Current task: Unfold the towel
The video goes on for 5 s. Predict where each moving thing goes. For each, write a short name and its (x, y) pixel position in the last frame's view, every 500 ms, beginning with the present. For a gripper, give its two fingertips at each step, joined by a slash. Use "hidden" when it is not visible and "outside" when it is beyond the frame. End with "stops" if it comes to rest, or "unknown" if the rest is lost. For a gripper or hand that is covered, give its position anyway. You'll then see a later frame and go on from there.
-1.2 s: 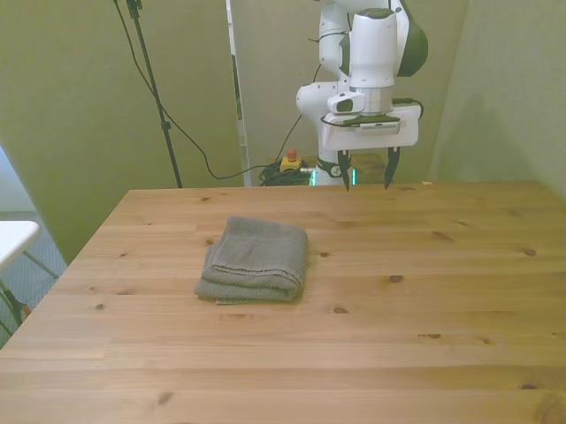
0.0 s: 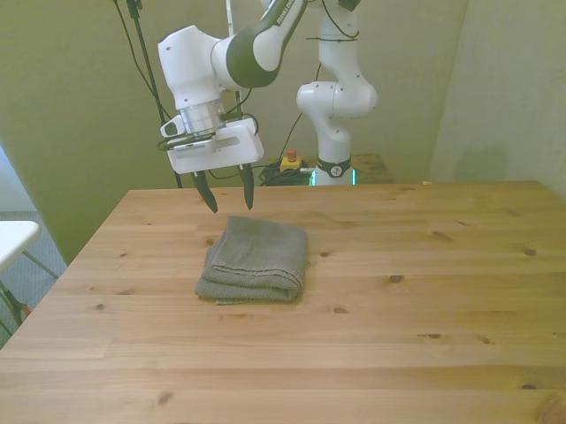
grey towel: (256, 261) (256, 261) (256, 261) (256, 261) (256, 261) (256, 260) (263, 260) (282, 265) (303, 270) (322, 276) (329, 283)
gripper: (217, 209)/(249, 206) (214, 222)/(242, 214) (219, 233)/(246, 221) (224, 234)/(249, 222) (234, 233)/(246, 227) (237, 229)/(239, 228) (256, 216)/(256, 216) (318, 211)/(318, 211) (385, 221)/(385, 221) (397, 233)/(397, 233) (392, 236)/(404, 230)

